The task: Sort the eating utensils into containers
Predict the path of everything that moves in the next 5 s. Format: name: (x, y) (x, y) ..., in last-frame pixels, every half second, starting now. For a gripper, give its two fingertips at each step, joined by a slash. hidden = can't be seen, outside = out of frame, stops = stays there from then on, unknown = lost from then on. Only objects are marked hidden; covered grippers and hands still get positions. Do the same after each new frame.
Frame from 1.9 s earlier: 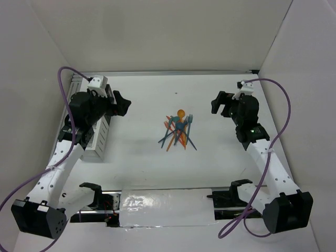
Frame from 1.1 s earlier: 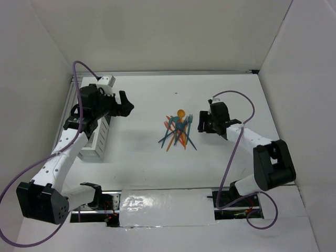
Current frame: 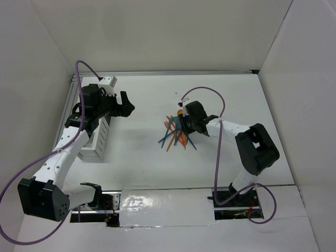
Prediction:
dark blue spoon: (186, 136) (186, 136) (184, 128) (158, 89) (123, 79) (123, 102) (120, 105) (119, 111) (114, 113) (106, 102) (91, 78)
robot's left gripper: (118, 105)/(134, 107) (119, 105)/(134, 107) (118, 104)/(133, 106) (98, 102)/(115, 99) (85, 98)/(103, 95) (103, 98)/(118, 101) (105, 99)/(117, 99) (109, 99)/(118, 98) (112, 99)/(113, 99) (104, 89)/(106, 89) (89, 65)/(91, 65)
robot's right gripper: (182, 130)/(187, 128) (183, 132)/(185, 131) (182, 125)/(182, 125) (153, 75)/(153, 75) (118, 77)/(118, 77) (118, 103)/(118, 103) (115, 105)/(115, 105) (112, 111)/(112, 111) (108, 111)/(109, 111) (136, 99)/(147, 88) (171, 99)/(187, 94)

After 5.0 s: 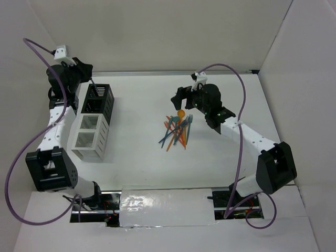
dark blue spoon: (90, 78) (91, 76) (95, 85) (104, 90) (104, 90) (104, 90) hidden hidden hidden (104, 90) (104, 90)
dark blue fork: (181, 131) (181, 131) (181, 131) (181, 131) (181, 131) (181, 131) (183, 132) (182, 131) (181, 127) (179, 122) (178, 124)
dark blue knife: (173, 132) (173, 132) (173, 132) (173, 132) (173, 132) (172, 132) (171, 132) (169, 133) (165, 136) (161, 138) (161, 138)
light orange fork: (184, 134) (184, 134) (184, 134) (184, 134) (184, 134) (184, 134) (184, 133) (188, 130) (186, 124) (185, 117) (185, 118)
robot's left gripper: (89, 65)/(91, 65) (91, 64)/(93, 64) (92, 72)/(95, 71) (86, 72)/(100, 68) (98, 66)/(112, 67) (106, 75)/(119, 76) (110, 78)/(123, 79) (133, 88)/(143, 92) (164, 117)/(172, 121) (176, 122)/(182, 125) (182, 122)/(183, 122)
robot's right gripper: (172, 99)/(187, 94) (178, 106)/(195, 105) (180, 111)/(196, 111) (182, 115)/(198, 116) (185, 123)/(194, 124) (183, 123)/(189, 123) (182, 125)/(184, 125) (184, 122)/(184, 122) (183, 109)/(183, 109) stops

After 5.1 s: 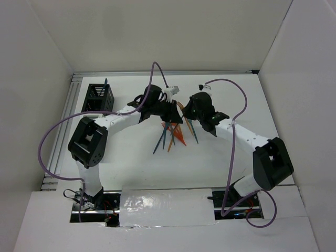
dark blue fork: (177, 124) (175, 122) (132, 82) (104, 72) (93, 78) (96, 80) (99, 84) (102, 89) hidden (102, 89) (102, 89)
light orange fork: (185, 118) (183, 136) stops
robot's left gripper: (182, 122)/(183, 122) (180, 121)/(181, 121) (138, 85)/(138, 85) (106, 75)/(107, 75) (95, 79)/(96, 80) (98, 80)/(98, 81) (95, 79)/(102, 86) (84, 58)/(95, 66) (136, 92)/(145, 97) (157, 135)/(165, 139) (157, 137)/(164, 140)
robot's right gripper: (183, 110)/(184, 111) (182, 108)/(197, 114) (192, 96)/(208, 101) (186, 109)/(201, 113) (183, 110)/(198, 113) (180, 111)/(196, 114) (177, 111)/(192, 114) (172, 116)/(185, 117) (177, 119)/(189, 120) (192, 115)/(205, 118) (194, 117)/(206, 121)

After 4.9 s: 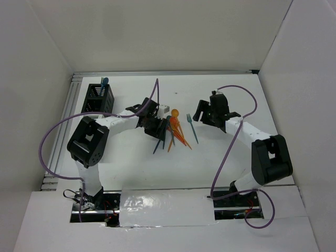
dark blue knife: (161, 138) (161, 138) (160, 137) (152, 122) (119, 94) (92, 73) (97, 78) (102, 86) hidden (103, 87) (103, 87)
robot's left gripper: (157, 137)/(164, 140) (158, 136)/(162, 138) (160, 135)/(162, 136) (155, 123)/(155, 123) (105, 67)/(105, 67) (93, 70)/(93, 70) (98, 76)/(99, 76) (91, 74)/(99, 78) (118, 62)/(128, 69) (156, 122)/(164, 124) (161, 133)/(170, 135)
robot's right gripper: (194, 117)/(206, 121) (194, 117)/(207, 121) (195, 117)/(207, 121) (196, 118)/(208, 122) (196, 116)/(208, 121) (194, 115)/(206, 119) (194, 115)/(206, 119) (192, 114)/(205, 118) (187, 116)/(200, 117) (190, 117)/(203, 119) (194, 118)/(207, 120)

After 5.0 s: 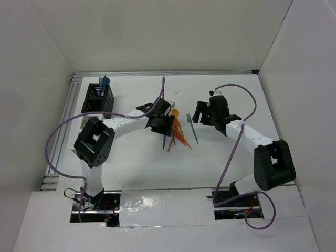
teal knife: (165, 133) (165, 133) (166, 132) (163, 131) (148, 98) (102, 83) (93, 88) (94, 95) (90, 102) stops
robot's left gripper: (161, 133)/(170, 135) (163, 133)/(169, 135) (165, 131)/(167, 132) (163, 131)/(164, 131) (152, 100)/(153, 100) (101, 83)/(102, 83) (92, 91)/(93, 91) (91, 94)/(97, 96) (95, 72)/(107, 77) (160, 114)/(167, 116) (170, 130)/(176, 130)
robot's right gripper: (193, 118)/(206, 120) (196, 117)/(209, 120) (201, 118)/(214, 122) (205, 116)/(217, 120) (199, 122)/(211, 126) (192, 118)/(204, 120) (191, 114)/(202, 116) (190, 111)/(203, 114) (191, 113)/(204, 115) (194, 118)/(207, 121) (195, 122)/(209, 125)

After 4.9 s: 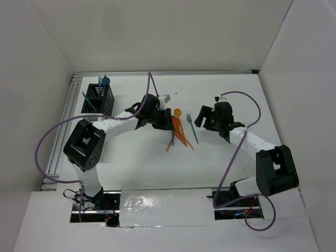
teal spoon: (173, 130) (173, 130) (174, 129) (170, 125) (138, 98) (93, 92) (88, 93) (90, 99) (91, 102) hidden (91, 102)
light orange spoon: (180, 124) (180, 124) (180, 124) (193, 123) stops
red-orange spoon: (180, 132) (180, 132) (181, 131) (187, 131) stops
robot's left gripper: (168, 129)/(175, 129) (169, 134)/(174, 135) (172, 132)/(176, 133) (167, 133)/(168, 133) (130, 96)/(131, 96) (90, 96)/(91, 96) (89, 96)/(90, 96) (81, 94)/(91, 93) (98, 71)/(111, 75) (115, 85)/(127, 88) (141, 104)/(152, 107)
robot's right gripper: (195, 122)/(208, 125) (196, 122)/(209, 125) (196, 124)/(209, 127) (196, 124)/(209, 127) (193, 121)/(206, 124) (191, 120)/(203, 123) (191, 119)/(203, 122) (192, 119)/(204, 122) (195, 122)/(203, 124) (196, 122)/(200, 122) (196, 121)/(200, 122)

